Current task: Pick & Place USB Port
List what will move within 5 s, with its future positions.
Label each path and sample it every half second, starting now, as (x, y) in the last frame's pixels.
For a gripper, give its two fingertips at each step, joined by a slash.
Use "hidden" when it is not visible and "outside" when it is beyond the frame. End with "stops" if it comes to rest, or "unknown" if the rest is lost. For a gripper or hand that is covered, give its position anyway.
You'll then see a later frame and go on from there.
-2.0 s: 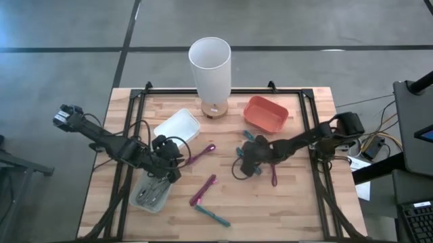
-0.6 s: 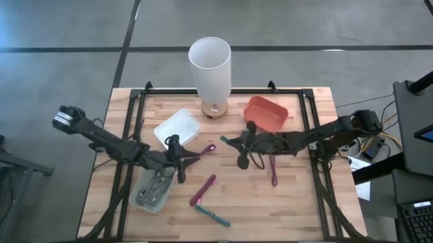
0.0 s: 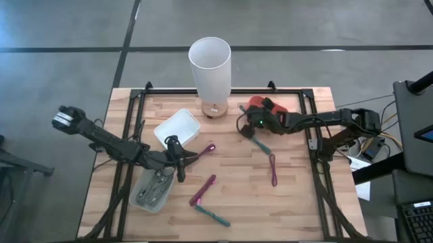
teal utensil: (252, 118) (265, 113) (268, 115) stops
teal utensil: (257, 142) (257, 142) (257, 142) (257, 142) (257, 142) (257, 142) (257, 142) (257, 142) (259, 141) (262, 129) (266, 114)
robot's right gripper: (246, 114)/(246, 113) (257, 106)/(258, 106) (259, 108)/(261, 106) (252, 119)/(255, 114) (248, 130)/(251, 124) (249, 144)/(252, 138) (251, 144)/(255, 139) (252, 143)/(253, 142) (253, 142)/(254, 142) (252, 133)/(252, 132) (260, 111)/(261, 110)

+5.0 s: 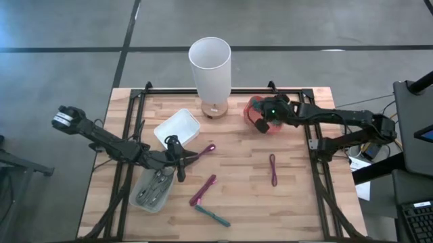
teal utensil: (267, 113) (267, 116) (266, 120) stops
robot's left gripper: (198, 154)/(199, 157) (198, 154)/(199, 157) (198, 154)/(199, 157) (198, 153)/(199, 157) (198, 153)/(199, 157) (198, 158)/(199, 162) (202, 183)/(202, 187) (209, 202)/(208, 206) (207, 207)/(204, 215) (206, 208)/(203, 216) (205, 211)/(205, 212)
robot's right gripper: (260, 110)/(261, 110) (262, 113)/(262, 112) (261, 119)/(262, 119) (262, 122)/(263, 121) (262, 123)/(264, 119) (256, 122)/(258, 118) (249, 133)/(251, 128) (249, 138)/(251, 133) stops

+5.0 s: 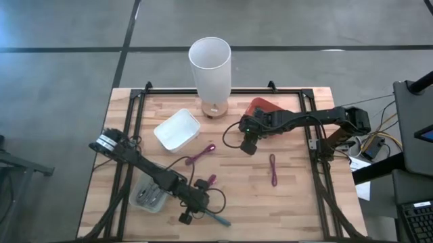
teal utensil: (213, 215) (219, 205) (225, 177) (230, 157) (234, 148) (235, 146) (236, 145) (242, 138) (250, 126) (257, 115) (269, 117)
robot's left gripper: (205, 211)/(205, 212) (209, 202)/(209, 203) (211, 174)/(211, 175) (222, 151)/(222, 152) (226, 144)/(226, 145) (226, 144)/(226, 145) (226, 143)/(226, 146) (223, 141)/(224, 145) (220, 143)/(220, 146) stops
robot's right gripper: (246, 137)/(248, 133) (241, 139)/(242, 133) (238, 148)/(239, 141) (239, 152)/(240, 144) (239, 152)/(240, 145) (240, 150)/(240, 148) (241, 149)/(241, 148) (245, 143)/(246, 142) (255, 128)/(255, 127) (259, 120)/(259, 119) (275, 120)/(275, 119)

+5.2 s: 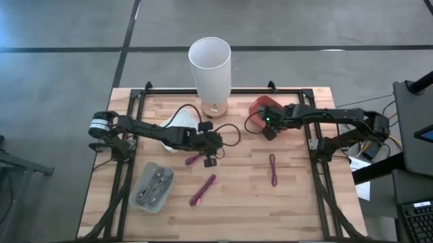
robot's left gripper: (220, 143)/(220, 147) (221, 143)/(221, 146) (221, 143)/(221, 147) (221, 144)/(221, 147) (209, 149)/(210, 153) (202, 153)/(203, 156) (201, 154)/(201, 158) (204, 153)/(205, 156) (199, 146)/(201, 153) (199, 149)/(200, 153) (205, 150)/(205, 151)
robot's right gripper: (275, 123)/(276, 122) (272, 120)/(272, 119) (270, 122)/(272, 120) (268, 120)/(272, 116) (263, 121)/(267, 117) (256, 128)/(259, 124) (250, 133)/(252, 130) (243, 140)/(245, 137) (241, 140)/(243, 138) stops

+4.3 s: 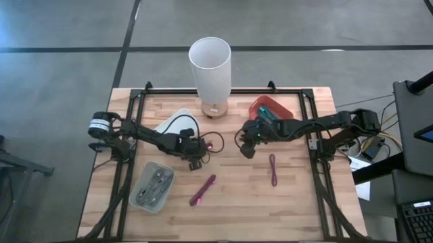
purple spoon: (198, 151) (201, 149) (204, 147) (197, 140) (187, 136) (181, 134) (179, 136) stops
robot's left gripper: (198, 146)/(200, 153) (201, 151)/(201, 152) (207, 147)/(207, 147) (198, 139)/(199, 139) (188, 130)/(188, 131) (180, 130)/(180, 130) (181, 133)/(181, 133) (181, 135)/(182, 137) (186, 132)/(187, 135) (194, 135)/(196, 138) (201, 156)/(203, 159)

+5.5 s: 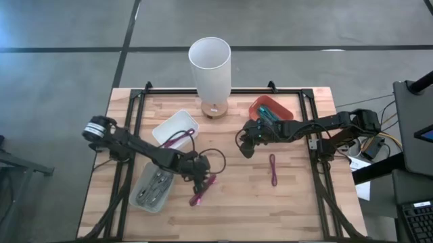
stacked purple utensils: (203, 190) (203, 190) (204, 191) (204, 186) (199, 168) (189, 142) (176, 128) (175, 133) stops
robot's left gripper: (207, 175)/(208, 178) (202, 188)/(203, 192) (202, 189)/(203, 193) (203, 188)/(203, 188) (199, 165)/(199, 165) (190, 141)/(190, 141) (174, 127)/(174, 127) (172, 131)/(172, 131) stops

